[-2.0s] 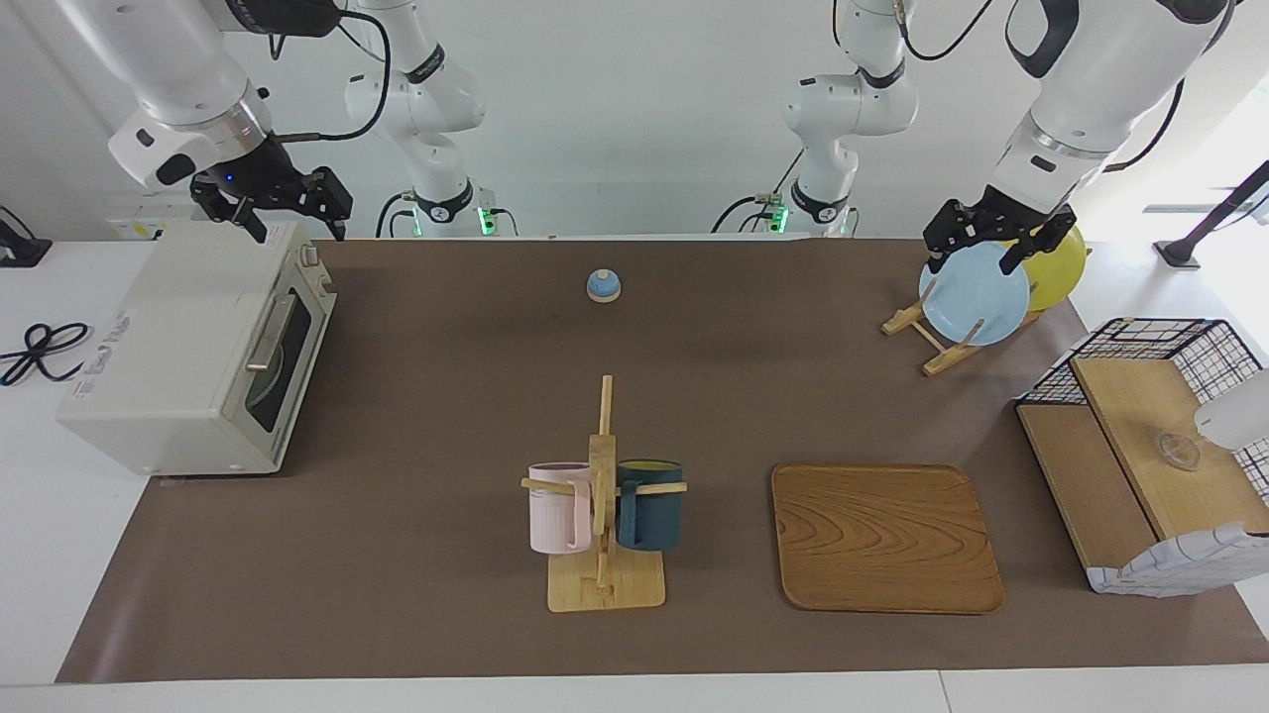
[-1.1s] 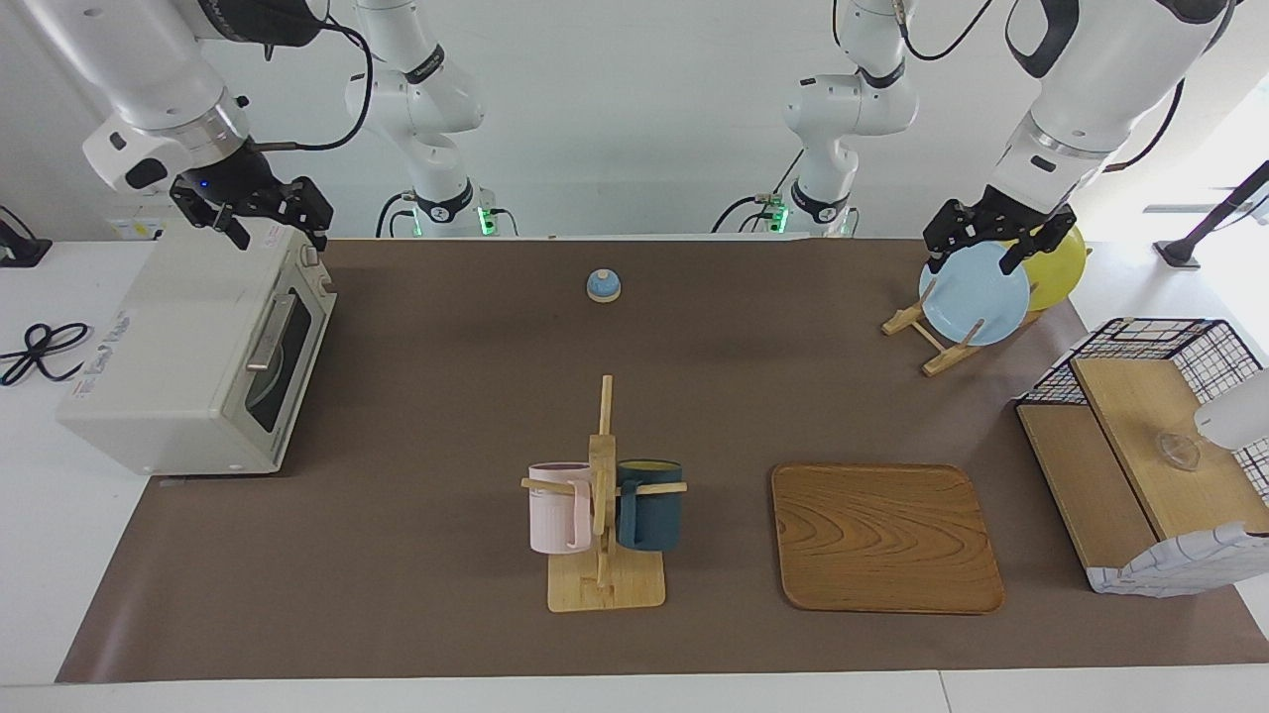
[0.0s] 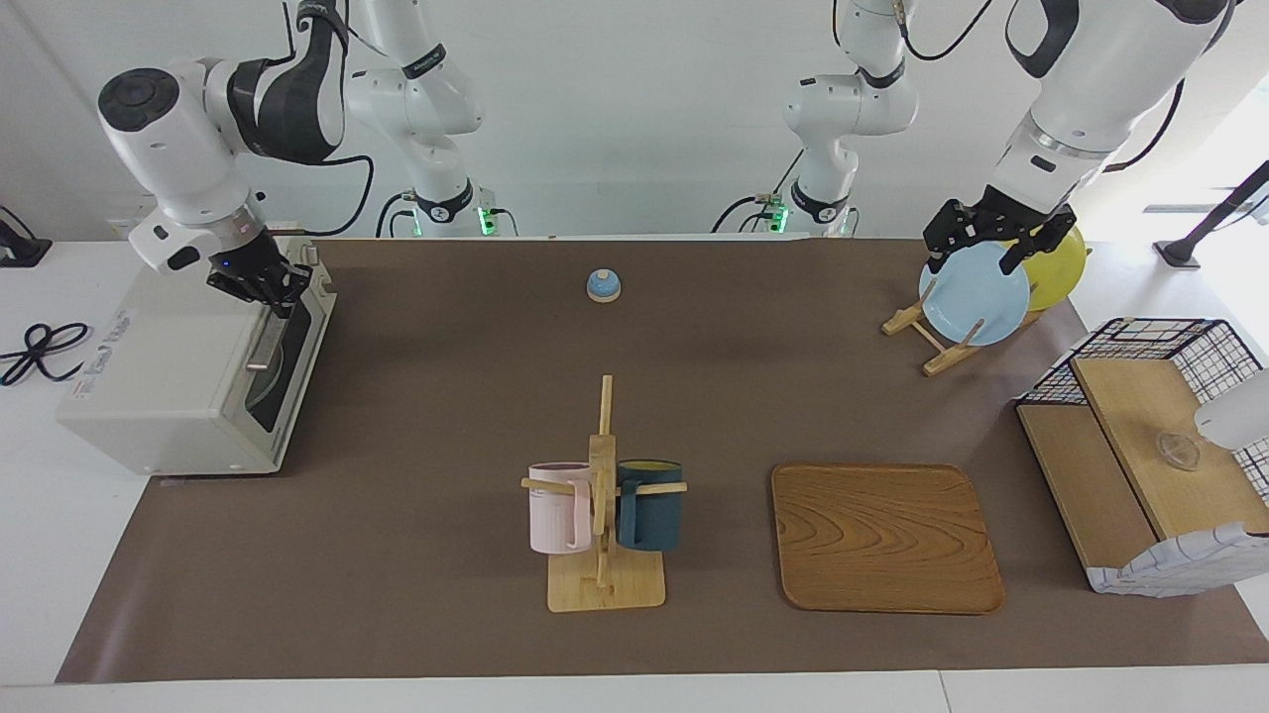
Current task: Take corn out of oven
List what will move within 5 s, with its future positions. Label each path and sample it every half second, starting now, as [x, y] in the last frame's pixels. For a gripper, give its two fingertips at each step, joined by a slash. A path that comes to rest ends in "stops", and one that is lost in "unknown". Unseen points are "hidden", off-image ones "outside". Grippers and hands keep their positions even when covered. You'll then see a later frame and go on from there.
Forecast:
toaster oven door: [280, 366] [280, 366] [280, 366] [280, 366] [289, 364] [302, 364] [312, 366] [326, 371] [338, 380] [344, 386] [347, 390]
robot's right gripper: [284, 313]/[285, 313] [278, 317]/[278, 317] [276, 319]/[276, 319] [278, 319]/[278, 319] [309, 326]/[310, 326] [329, 332]/[330, 332] [345, 339]/[346, 339] [371, 355]/[372, 355] [390, 372]/[390, 372] [401, 385]/[401, 385] [406, 395]/[406, 395]

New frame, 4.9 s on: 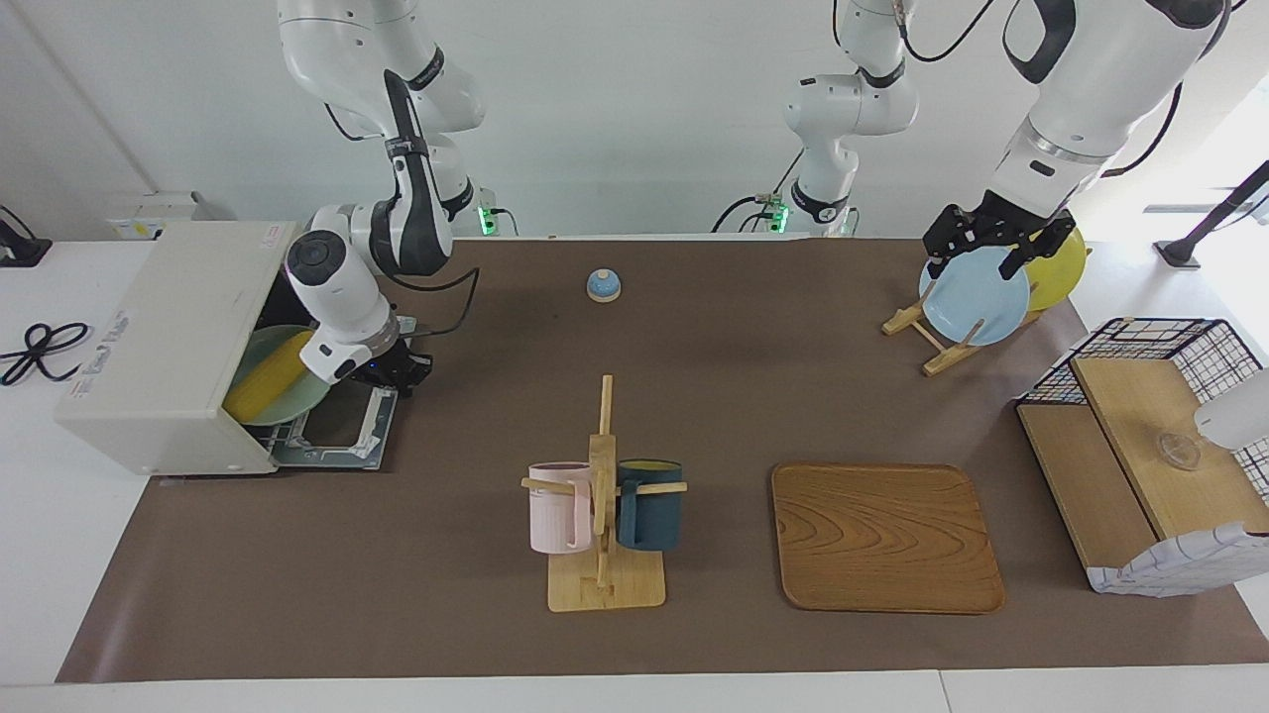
pale green plate: [282, 374] [282, 374] [282, 374] [282, 374] [282, 374] [282, 374] [282, 374] [280, 369] [317, 362] [398, 346] [490, 339]
yellow corn cob: [274, 374] [274, 374] [274, 374] [274, 374] [274, 374] [274, 374] [274, 374] [272, 369] [308, 360] [388, 343] [480, 336]
robot's right gripper: [405, 393]/[406, 393] [406, 396]/[406, 396] [410, 397]/[410, 397] [353, 369]/[383, 369] [333, 355]/[359, 356] [325, 359]/[349, 359] [327, 360]/[348, 360] [337, 359]/[342, 359] [377, 344]/[378, 343] [455, 331]/[457, 331] [544, 324]/[545, 324]

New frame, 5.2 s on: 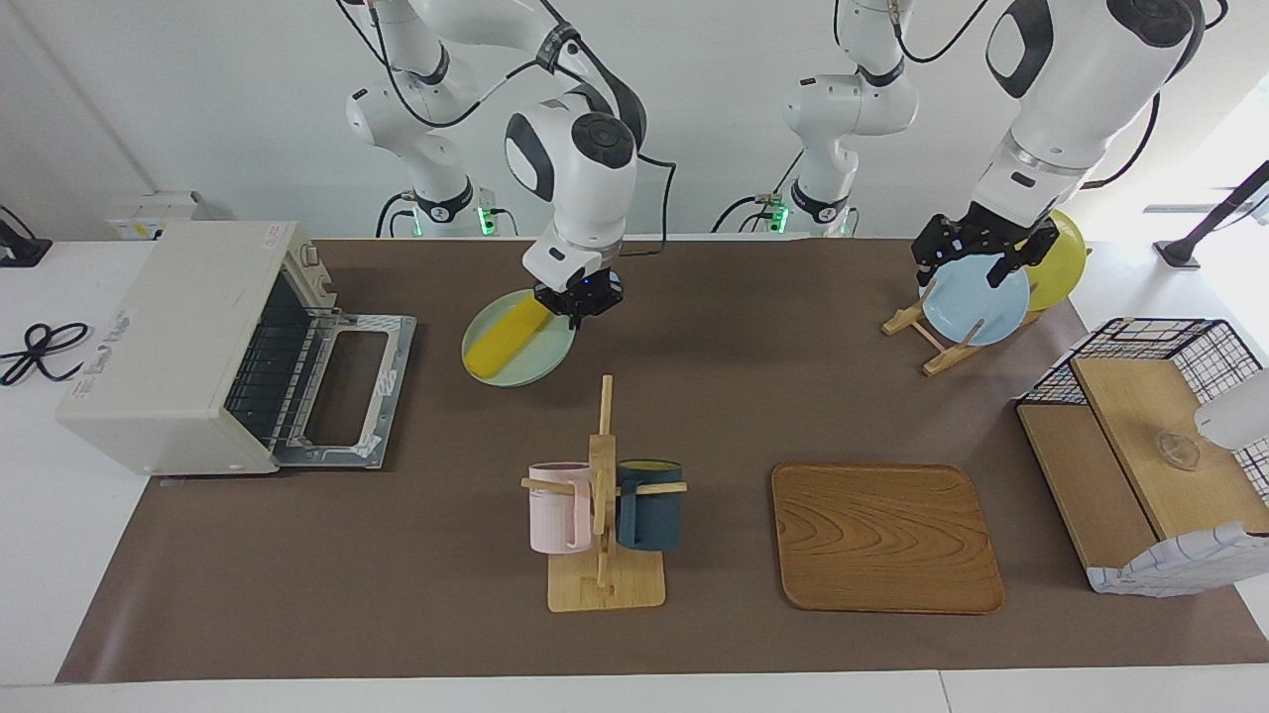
pale green plate: [520, 339] [579, 345] [616, 369] stops
yellow corn cob: [510, 335] [570, 339] [608, 363] stops
robot's left gripper: [927, 281]/[993, 281] [923, 287]/[988, 286] [921, 290]/[986, 290] [918, 296]/[982, 296] [910, 304]/[973, 305] [842, 308]/[905, 318] [745, 316]/[805, 335] [668, 321]/[721, 345] [615, 334]/[662, 358] [603, 354]/[647, 380] [600, 350]/[640, 378]
robot's right gripper: [569, 327]/[571, 327] [652, 353]/[653, 353] [669, 365]/[670, 365] [663, 371]/[686, 372] [630, 359]/[660, 360] [516, 321]/[542, 323] [443, 345]/[448, 345] [440, 356]/[440, 356] [434, 354]/[434, 354] [418, 354]/[418, 354] [415, 353]/[415, 353]

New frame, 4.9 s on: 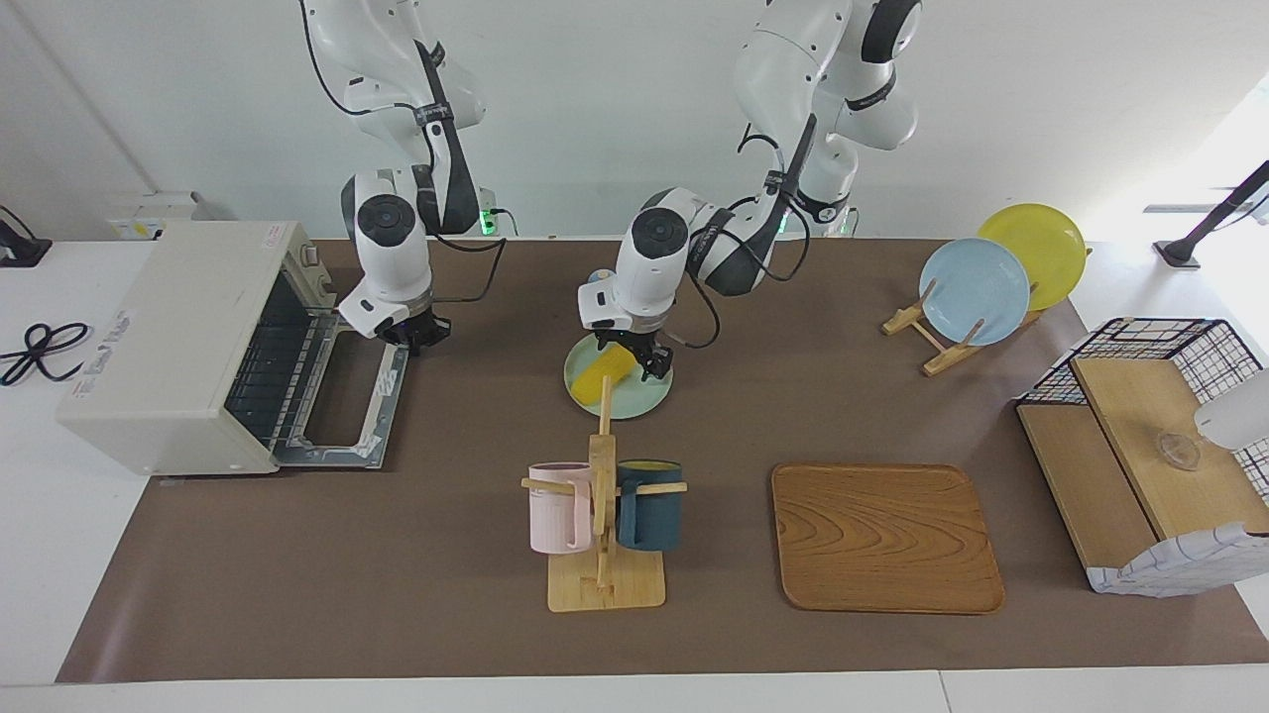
toaster oven door: [347, 390] [347, 390] [343, 384] [325, 371] [295, 366] [280, 366] stops
yellow corn cob: [611, 366] [607, 366] [603, 368] [606, 371] [684, 369] [776, 391] [814, 446] [829, 488] [850, 511] [860, 528] [857, 544]
robot's left gripper: [603, 352]/[644, 380] [592, 347]/[631, 376] [600, 359]/[624, 376] [606, 362]/[631, 377] [661, 343]/[691, 356] [756, 372]/[789, 380] [798, 432]/[831, 436] [809, 492]/[842, 495] [834, 513]/[866, 513] [844, 519]/[877, 519] [836, 543]/[868, 542]
robot's right gripper: [415, 353]/[416, 353] [414, 353]/[414, 353] [405, 345]/[405, 345] [359, 318]/[360, 318] [275, 300]/[275, 300] [272, 300]/[273, 300] [277, 288]/[278, 288] [279, 257]/[306, 256] [260, 241]/[331, 232] [265, 236]/[337, 226] [268, 232]/[341, 225]

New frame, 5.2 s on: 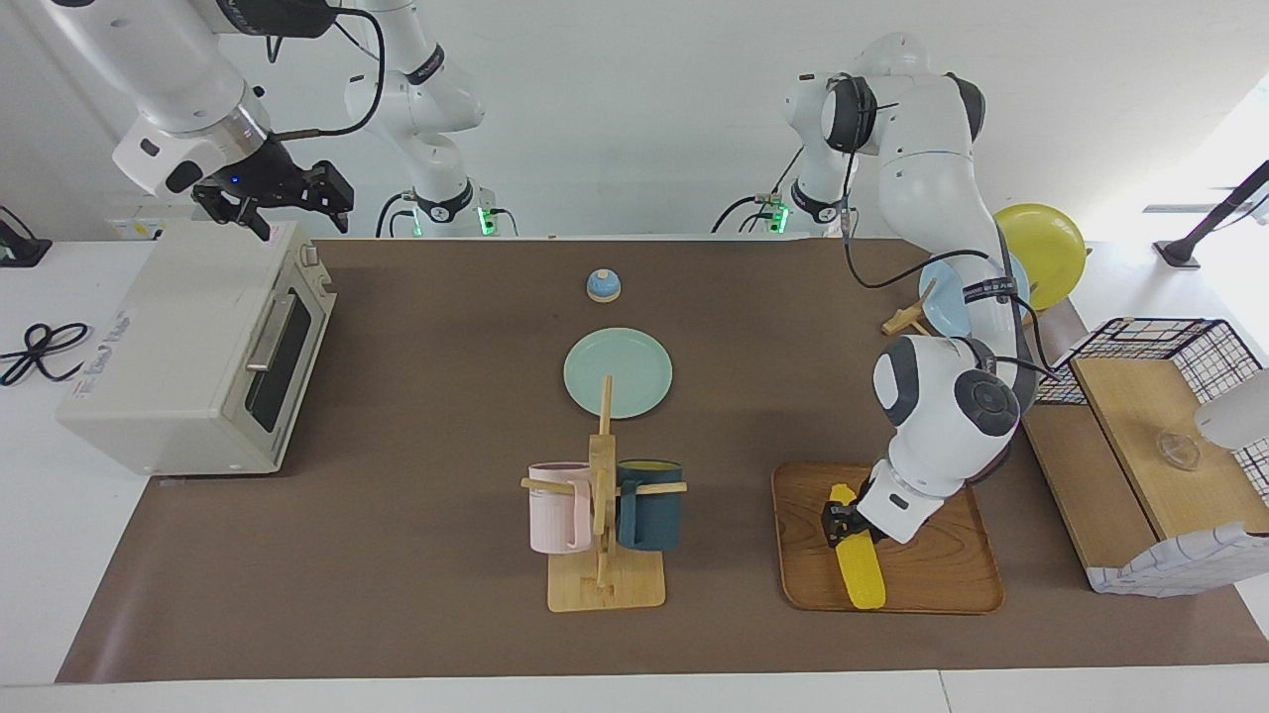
robot's left gripper: [835, 544]/[868, 544] [836, 544]/[876, 544] [838, 534]/[896, 533] [883, 502]/[944, 496] [917, 425]/[980, 418] [938, 335]/[1004, 328] [929, 250]/[991, 246] [913, 254]/[975, 251] [918, 252]/[981, 248] stops
robot's right gripper: [269, 234]/[342, 227] [255, 233]/[328, 227] [261, 235]/[333, 229] [268, 259]/[338, 254] stops

